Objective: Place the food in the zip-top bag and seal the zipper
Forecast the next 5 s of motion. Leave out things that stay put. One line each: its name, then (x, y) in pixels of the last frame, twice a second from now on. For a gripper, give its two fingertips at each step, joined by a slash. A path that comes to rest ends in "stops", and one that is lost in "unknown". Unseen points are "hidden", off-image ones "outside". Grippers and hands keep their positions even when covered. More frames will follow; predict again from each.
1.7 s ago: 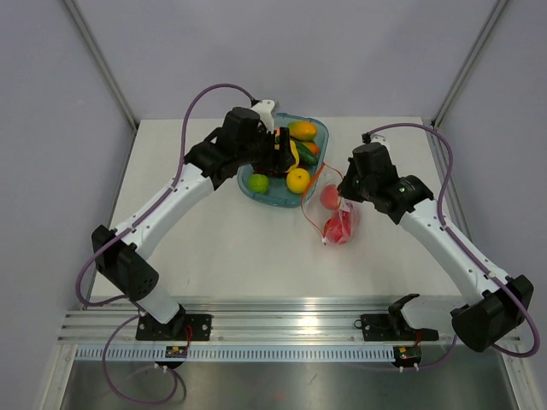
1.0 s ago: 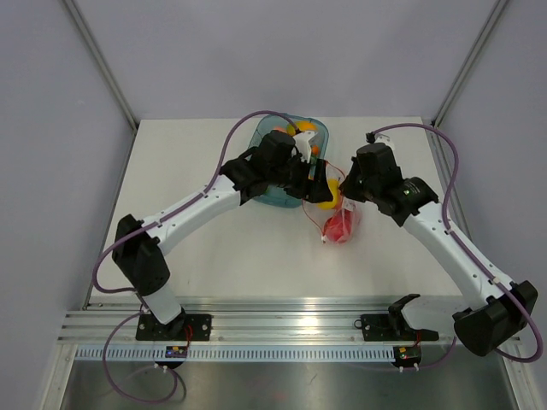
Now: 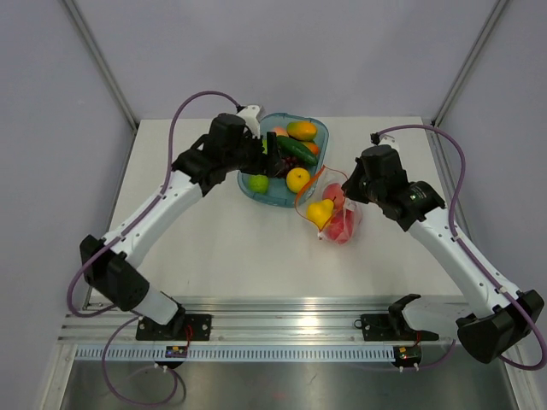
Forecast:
green lime: (258, 184) (258, 184) (258, 185) (259, 182) (268, 171) (307, 185) (331, 201) (351, 211) stops
robot's left gripper: (262, 162)/(284, 165) (250, 177)/(274, 184) (249, 179)/(271, 186) (252, 182)/(269, 188) (254, 162)/(272, 167) (294, 185)/(309, 194) (318, 196)/(332, 203) (318, 192)/(338, 203) (276, 163)/(293, 169) (268, 171)/(290, 175) (281, 174)/(304, 173)

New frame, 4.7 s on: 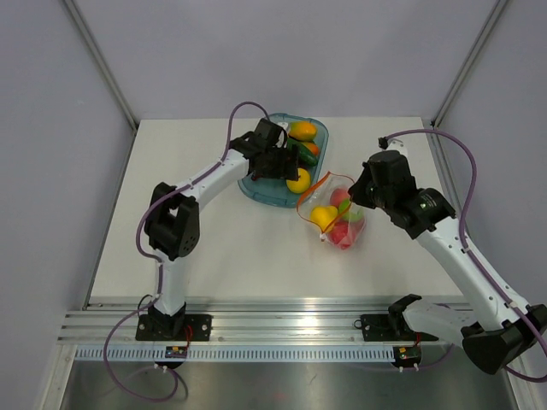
round yellow citrus: (298, 180) (298, 180) (299, 180) (299, 180) (286, 169) (289, 169) (320, 201) (336, 210) (338, 215) (339, 220) (348, 218)
robot's left gripper: (275, 176)/(298, 178) (282, 175)/(306, 174) (287, 178)/(307, 175) (290, 179)/(307, 177) (276, 168)/(294, 168) (277, 166)/(296, 170) (309, 201)/(326, 208) (321, 198)/(344, 207) (289, 182)/(312, 192) (275, 187)/(294, 192) (311, 216)/(311, 216)

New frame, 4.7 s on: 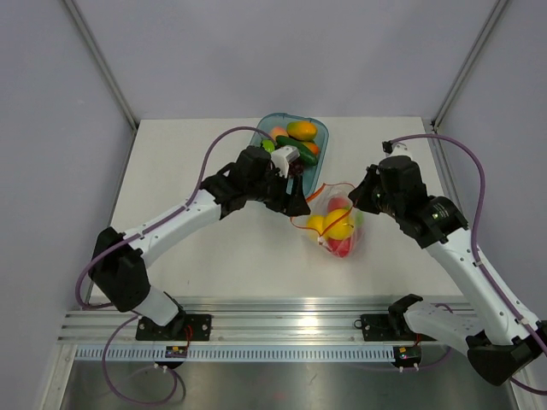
clear zip-top bag with orange zipper: (331, 219) (346, 203) (353, 218) (356, 210) (343, 215) (339, 215) stops
yellow pear: (319, 226) (328, 211) (339, 222) (344, 216) (332, 222) stops
green lime: (353, 219) (352, 205) (363, 215) (368, 214) (355, 218) stops
round yellow citrus: (338, 224) (356, 213) (360, 232) (357, 235) (345, 239) stops
pink peach: (338, 208) (339, 195) (353, 207) (355, 200) (341, 202) stops
red bell pepper: (341, 242) (342, 232) (351, 242) (360, 241) (349, 243) stops
robot's left gripper: (294, 204)/(310, 211) (335, 195)/(335, 195) (343, 211)/(343, 211) (342, 198)/(343, 198) (291, 172)/(307, 180) (252, 155)/(270, 155) (270, 146)/(287, 141) (287, 142)/(301, 132) (285, 143)/(298, 133) (289, 150)/(302, 140) (290, 155)/(301, 147)
robot's right gripper: (352, 195)/(352, 195) (375, 185)/(375, 185) (375, 205)/(375, 205) (380, 192)/(380, 192) (365, 197)/(365, 197) stops

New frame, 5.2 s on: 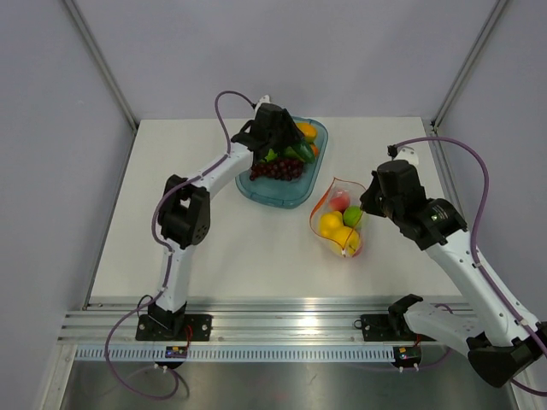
clear zip-top bag with orange zipper: (338, 217) (338, 216) (335, 215) (344, 223) (349, 228) (333, 226) (329, 227) (327, 228) (328, 231) (321, 234) (311, 234)
yellow pear: (331, 225) (329, 224) (327, 223) (337, 232) (343, 238) (327, 233) (322, 236) (320, 238) (320, 241) (316, 244) (308, 244)
green lime: (353, 216) (353, 216) (351, 216) (363, 222) (368, 227) (349, 223) (339, 225) (334, 225) (341, 228) (339, 231) (325, 230)
round yellow citrus: (344, 240) (343, 240) (339, 238) (344, 241) (349, 247) (338, 246) (329, 248) (327, 248) (329, 252) (323, 256) (314, 256)
dark green cucumber: (297, 147) (286, 148) (302, 187) (326, 194) (339, 199) (323, 207) (315, 217) (312, 223) (313, 226) (311, 226) (307, 225)
pink peach: (339, 202) (337, 202) (336, 201) (348, 206) (355, 211) (340, 208) (332, 212) (328, 214) hidden hidden hidden
red bell pepper: (349, 243) (348, 242) (347, 241) (358, 246) (366, 252) (351, 248) (343, 248) (341, 246) (346, 250) (341, 258) (329, 260)
robot's left gripper: (291, 141)/(303, 134) (278, 134)/(292, 131) (299, 182)/(312, 188) (325, 187)/(338, 193) (336, 194)/(349, 201) (318, 200)/(330, 210) (311, 208)/(320, 224) (311, 217)/(317, 235) (319, 212)/(325, 230) (309, 204)/(322, 236) (278, 199)/(300, 226)
robot's right gripper: (364, 197)/(364, 197) (360, 196)/(360, 196) (351, 193)/(351, 193) (354, 194)/(354, 194) (356, 197)/(356, 197) (351, 197)/(351, 197) (333, 199)/(333, 199) (328, 199)/(328, 199) (329, 200)/(329, 200) (334, 205)/(334, 205) (331, 208)/(331, 208)

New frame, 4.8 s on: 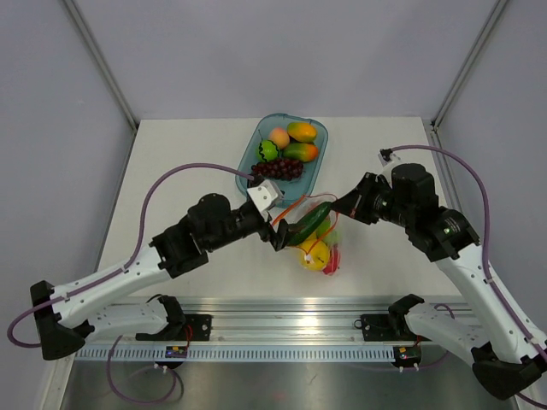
clear zip-top bag with orange zipper: (311, 233) (312, 234) (314, 233) (318, 229) (324, 225) (304, 230) (263, 239) (255, 223) (252, 222) (251, 222) (264, 227)
yellow pear: (309, 243) (308, 245) (308, 242) (309, 237) (312, 229) (289, 229) (246, 238) (236, 226) (234, 226) (233, 227) (252, 238)
green lime: (326, 230) (325, 232) (326, 232) (329, 231) (334, 230) (313, 237) (271, 249) hidden hidden hidden (259, 225)
round yellow citrus: (315, 255) (314, 256) (315, 255) (318, 252) (322, 248) (301, 252) (262, 260) (257, 241) (254, 241) (253, 240) (271, 240)
dark green cucumber: (308, 225) (306, 226) (310, 227) (316, 227) (322, 224) (303, 228) (267, 236) (255, 217) (252, 216) (251, 216) (263, 216)
pink peach: hidden hidden hidden hidden (324, 207) (299, 216) (254, 223) (238, 207) (235, 206) (235, 208) (244, 213)
red bell pepper: (329, 260) (328, 260) (326, 258) (322, 254) (320, 250) (292, 255) (246, 264) (241, 250) (238, 248) (239, 249) (269, 257)
robot's left gripper: (286, 195)/(305, 225) (272, 212)/(296, 232) (291, 232)/(291, 232) (316, 213)/(316, 213) (322, 209)/(322, 209) (297, 204)/(297, 204) (250, 213)/(250, 213) (235, 200)/(235, 200) (233, 199)/(233, 199) (232, 199)/(232, 199) (225, 203)/(239, 193)
robot's right gripper: (333, 205)/(333, 205) (330, 207)/(330, 207) (336, 210)/(336, 210) (336, 208)/(336, 208) (330, 208)/(346, 210) (336, 214)/(353, 215) (321, 204)/(338, 203) (287, 230)/(303, 224) (256, 258)/(275, 249) (259, 246)/(264, 245) (282, 235)/(284, 234)

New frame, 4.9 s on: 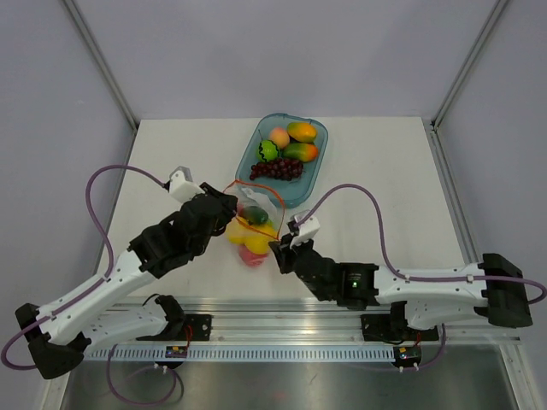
clear zip-top bag with orange zipper: (254, 222) (294, 239) (302, 243) (309, 247) (307, 245) (304, 234) (294, 232) stops
yellow pear: (239, 231) (289, 258) (293, 265) (300, 268) (298, 267) (294, 259) (287, 255) stops
green lime: (259, 225) hidden hidden hidden hidden (308, 231) (297, 227) (295, 226) (294, 225) (294, 225) (298, 228)
round yellow citrus: (260, 238) (302, 244) (309, 248) (318, 252) (316, 251) (311, 242) (304, 239) stops
dark green cucumber: (254, 215) (288, 220) (295, 227) (302, 230) (302, 227) (288, 219) (280, 229) (278, 238) stops
pink peach: (244, 213) hidden (290, 249) (296, 253) (294, 251) (286, 244) (271, 240) stops
red bell pepper: (252, 253) (317, 267) (323, 273) (331, 277) (329, 276) (327, 264) (316, 257) (315, 256) (314, 255) (313, 255) (315, 260)
robot's left gripper: (229, 201)/(234, 198) (233, 197)/(257, 193) (266, 203)/(280, 226) (275, 204)/(288, 223) (279, 209)/(281, 210) (273, 202)/(273, 202) (266, 208)/(266, 208) (266, 207)/(266, 207) (263, 205)/(263, 205) (263, 205)/(263, 205) (259, 204)/(272, 212)
robot's right gripper: (273, 242)/(274, 241) (304, 229)/(305, 228) (311, 242)/(312, 240) (322, 245)/(324, 244) (322, 248)/(323, 246) (323, 239)/(324, 237) (320, 243)/(326, 237) (315, 241)/(326, 231) (326, 244)/(338, 235) (312, 250)/(320, 242) (313, 241)/(313, 241)

